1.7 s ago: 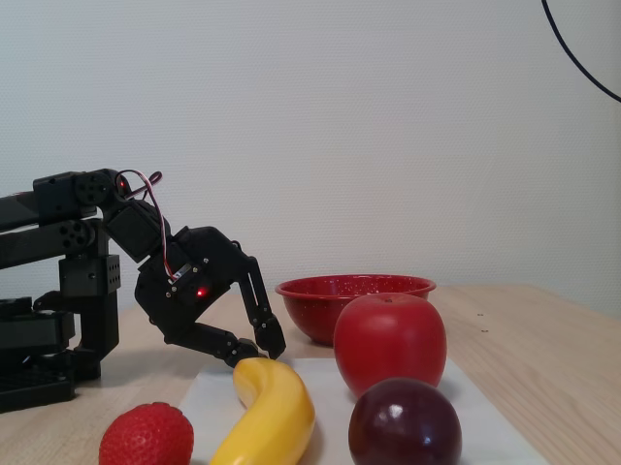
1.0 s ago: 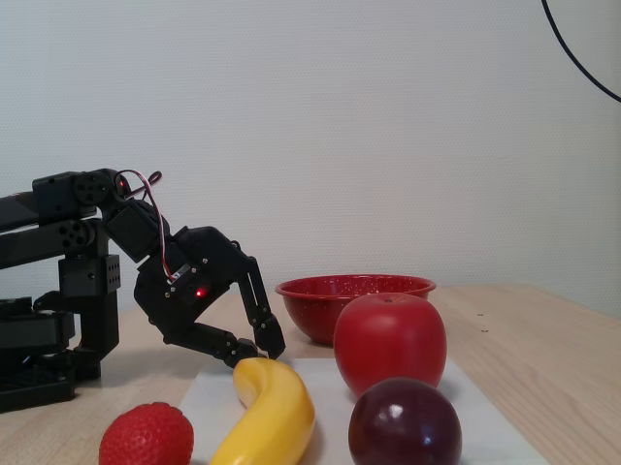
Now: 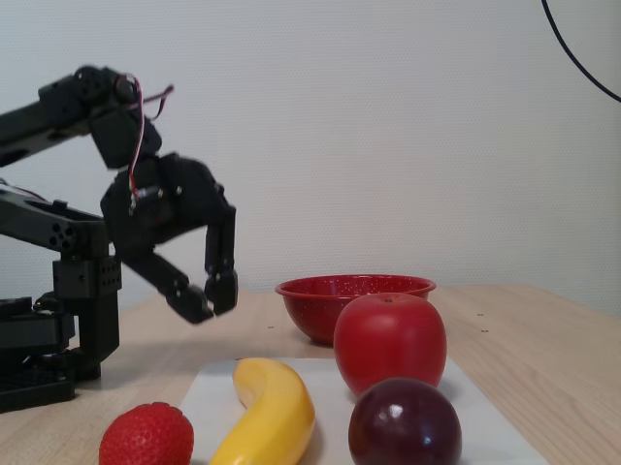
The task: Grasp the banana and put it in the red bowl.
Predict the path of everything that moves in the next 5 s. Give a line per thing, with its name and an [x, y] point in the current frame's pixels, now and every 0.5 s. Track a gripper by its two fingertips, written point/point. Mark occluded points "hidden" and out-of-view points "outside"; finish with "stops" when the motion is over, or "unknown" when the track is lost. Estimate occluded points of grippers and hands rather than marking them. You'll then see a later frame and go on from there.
yellow banana: [269, 418] [269, 418] [269, 418] [269, 418] [269, 418] [269, 418] [269, 418] [269, 418] [265, 418] [255, 402] [245, 362]
black robot gripper: [205, 320]/[226, 311] [207, 297]/[226, 290] [208, 274]/[227, 270] [204, 282]/[222, 280] [195, 326]/[244, 324] [186, 362]/[292, 358] [184, 395]/[324, 392] [205, 422]/[331, 420] [228, 428]/[324, 428] [238, 406]/[319, 409] [232, 362]/[319, 364]

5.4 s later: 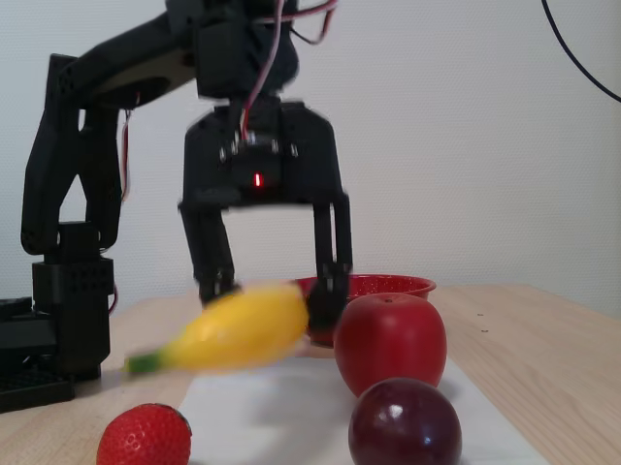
yellow banana: [238, 329] [296, 202] [320, 181] [281, 235] [322, 259] [339, 271] [347, 279] stops
black robot gripper: [228, 327]/[318, 328] [283, 229]/[353, 206] [305, 201]/[355, 174] [270, 249]/[312, 226] [313, 274]/[346, 252] [328, 268]/[358, 246] [332, 248]/[357, 228] [308, 214]/[323, 205] [264, 226]/[278, 215] [294, 306]/[309, 291] [295, 347]/[310, 331]

